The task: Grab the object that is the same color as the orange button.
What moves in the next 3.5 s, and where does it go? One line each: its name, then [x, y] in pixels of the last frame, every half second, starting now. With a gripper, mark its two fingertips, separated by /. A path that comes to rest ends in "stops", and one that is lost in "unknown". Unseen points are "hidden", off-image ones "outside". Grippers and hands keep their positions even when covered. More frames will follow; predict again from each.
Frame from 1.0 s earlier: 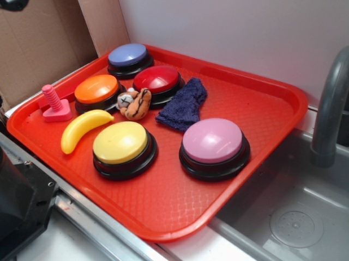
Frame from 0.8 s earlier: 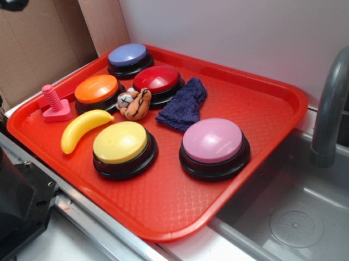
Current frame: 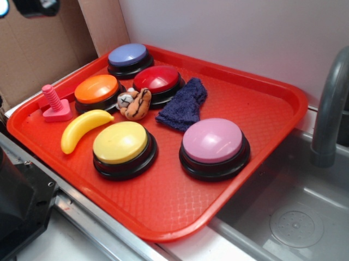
orange plush tiger: [134, 104] [134, 104] [134, 104] [134, 104] [134, 104] [134, 103] [122, 92] [98, 64]
robot's right gripper: [8, 21]/[49, 19] [56, 46]/[102, 40] [92, 78]/[137, 72] [112, 105]/[154, 98] [117, 118]/[156, 111] [125, 121]/[156, 115] [120, 111]/[145, 107] [99, 77]/[124, 77]

